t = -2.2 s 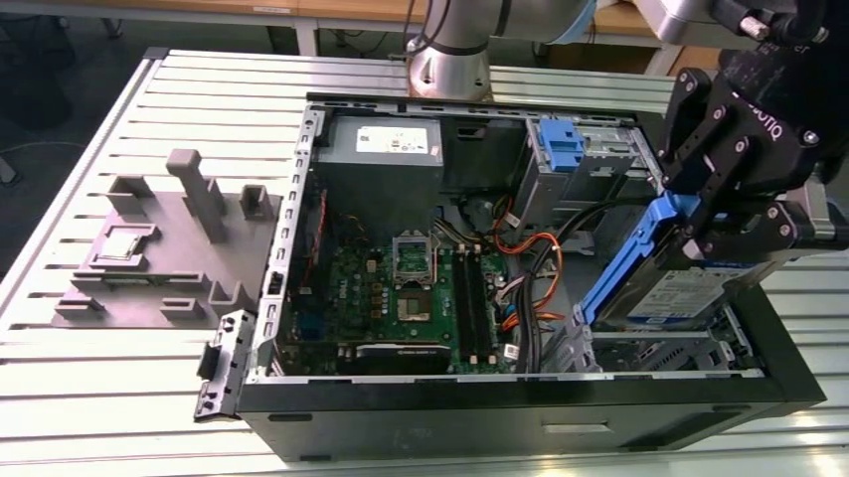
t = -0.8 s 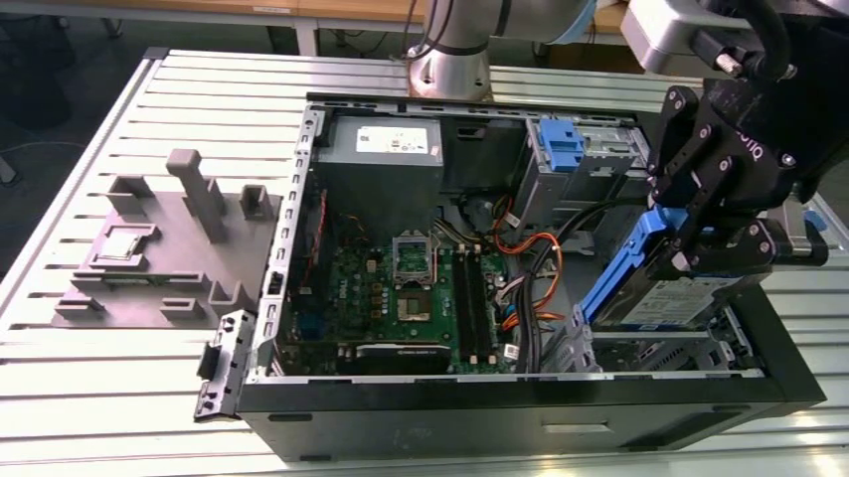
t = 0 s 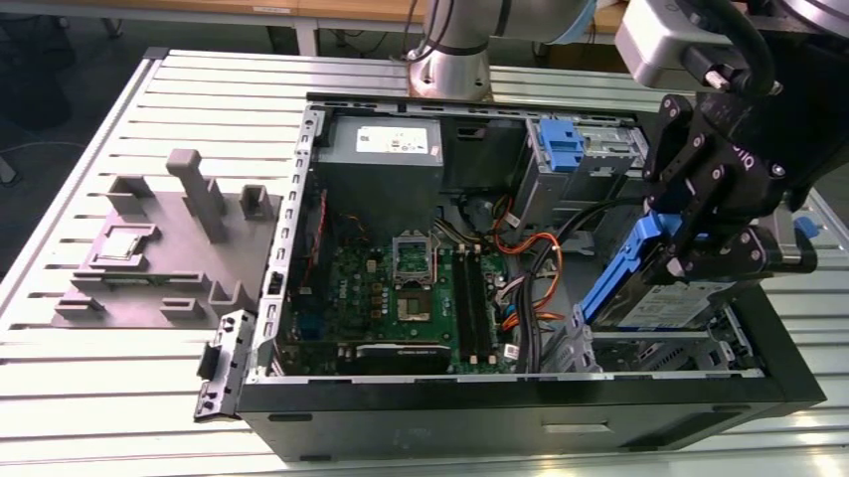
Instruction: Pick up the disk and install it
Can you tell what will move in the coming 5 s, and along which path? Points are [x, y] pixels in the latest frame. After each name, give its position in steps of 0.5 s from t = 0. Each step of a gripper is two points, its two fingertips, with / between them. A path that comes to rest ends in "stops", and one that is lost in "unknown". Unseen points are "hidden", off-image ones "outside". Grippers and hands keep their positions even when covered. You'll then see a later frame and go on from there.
hard disk in blue caddy: [683, 278] [683, 279] [682, 280] [681, 282] [677, 286] [673, 290] [670, 294] [667, 297] [664, 300] [662, 302] [659, 305]
gripper: [643, 243]/[655, 274] [643, 244]/[655, 275] [643, 244]/[655, 275] [641, 246]/[652, 277] [637, 251]/[648, 282] [634, 256]/[644, 286] [631, 260]/[641, 290] [628, 264]/[638, 294] [625, 268]/[635, 298] stops

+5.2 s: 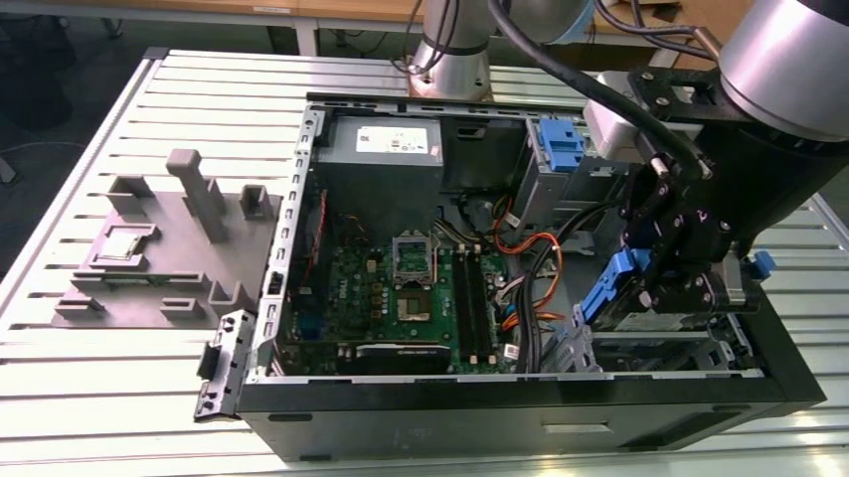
hard disk in blue caddy: [658, 306] [655, 310] [647, 319] [630, 336] [624, 343] stops

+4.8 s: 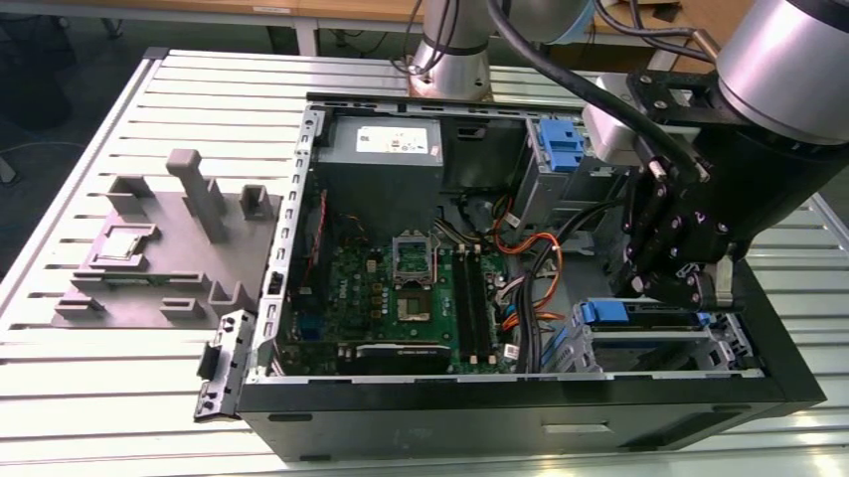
gripper: [624, 288]/[625, 290] [629, 288]/[630, 290] [639, 288]/[640, 290] [644, 288]/[645, 290] [644, 288]/[645, 290] [653, 287]/[654, 290] [662, 285]/[663, 288] [667, 282]/[668, 284] [671, 286]/[673, 288] stops

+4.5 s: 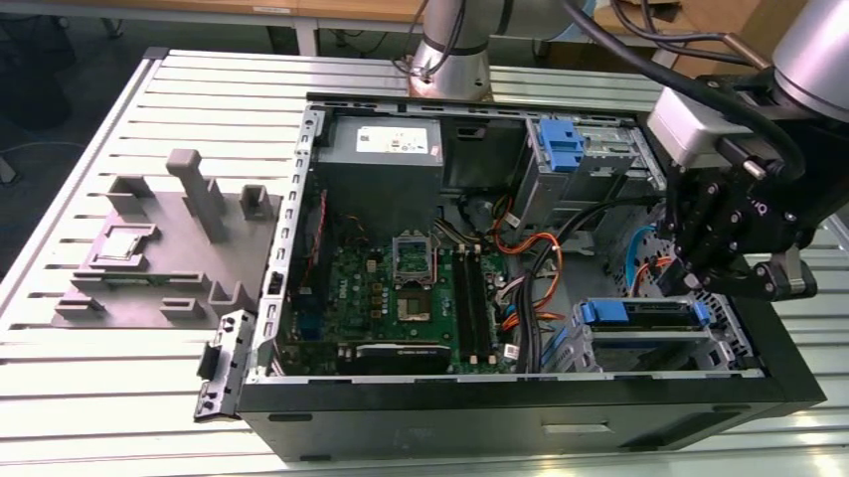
gripper: [672, 286]/[673, 288] [673, 286]/[674, 288] [675, 285]/[676, 287] [677, 281]/[679, 283] [679, 277]/[681, 279] [682, 273]/[683, 275] [684, 269]/[686, 271] [687, 266]/[688, 268] [689, 263]/[691, 265] [692, 261]/[693, 263] [694, 258]/[695, 260]

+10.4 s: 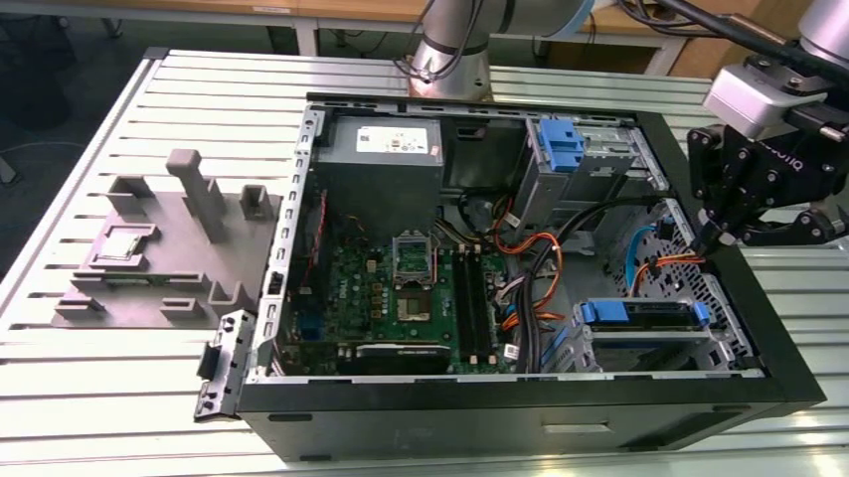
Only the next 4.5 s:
gripper: [703, 247]/[705, 249] [703, 246]/[706, 250] [695, 239]/[714, 257] [695, 239]/[714, 257] [697, 243]/[717, 260] [699, 245]/[720, 262] stops

